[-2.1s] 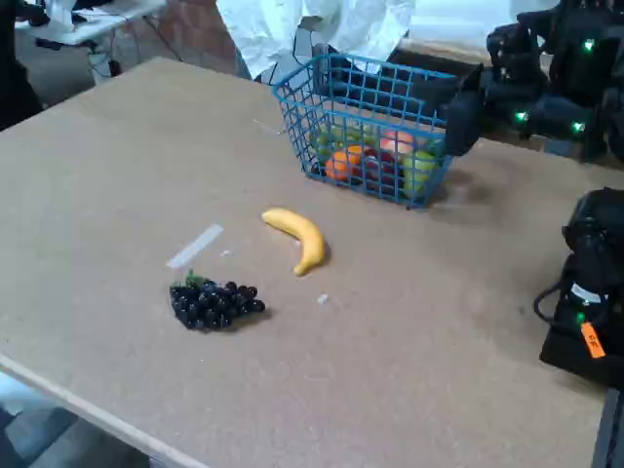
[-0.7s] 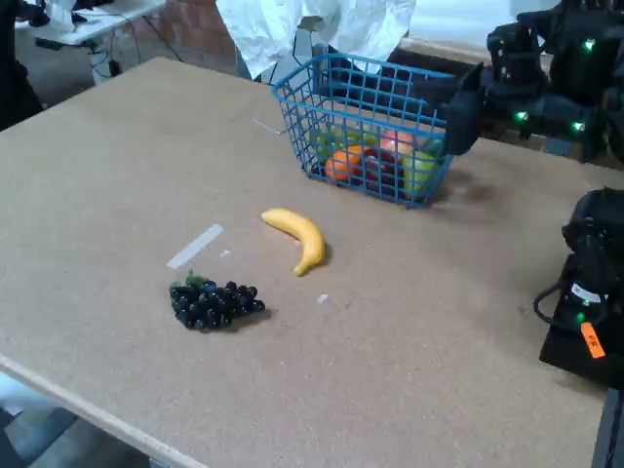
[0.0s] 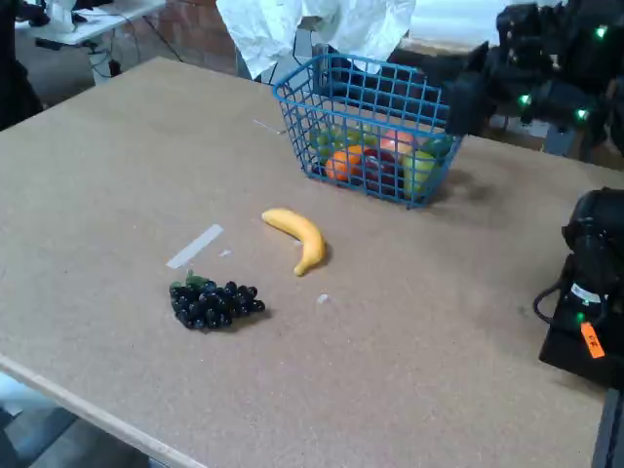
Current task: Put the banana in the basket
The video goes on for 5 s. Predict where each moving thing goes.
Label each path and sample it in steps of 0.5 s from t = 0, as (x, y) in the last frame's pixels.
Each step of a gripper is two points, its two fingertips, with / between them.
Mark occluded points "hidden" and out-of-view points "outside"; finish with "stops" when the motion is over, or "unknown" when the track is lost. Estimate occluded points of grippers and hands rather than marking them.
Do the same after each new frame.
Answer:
gripper: (415, 60)/(415, 60) outside (306, 51)/(306, 51) (285, 111)/(296, 98) (291, 127)/(308, 112) (298, 176)/(314, 159) (292, 218)/(312, 198) (291, 209)/(317, 189) (302, 211)/(330, 189) (298, 244)/(326, 223) (278, 242)/(306, 222)

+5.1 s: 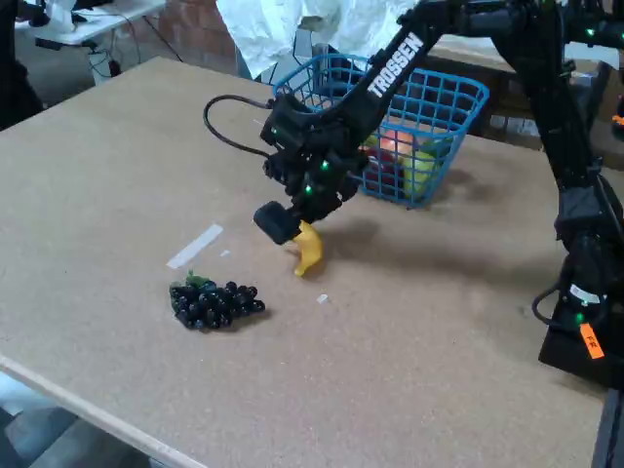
yellow banana: (297, 235) (296, 236) (292, 222) (287, 208) (303, 131) (320, 55) (359, 17) (405, 10) (415, 26) (403, 56) (391, 82)
gripper: (277, 242)/(306, 223) (286, 239)/(310, 223) (291, 236)/(305, 226) (279, 212)/(294, 202) (260, 110)/(276, 102) (287, 13)/(305, 6) outside outside (423, 2)/outside (397, 60)/(417, 55) (387, 73)/(406, 67)

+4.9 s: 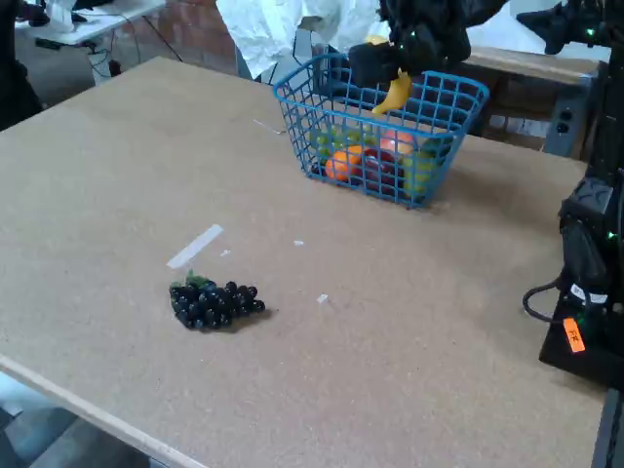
yellow banana: (391, 75) (388, 109) (381, 139) stops
gripper: (388, 74)/(407, 68) (380, 72)/(408, 64) (377, 73)/(411, 63) (374, 59)/(412, 49) (372, 22)/(411, 15) outside outside stops

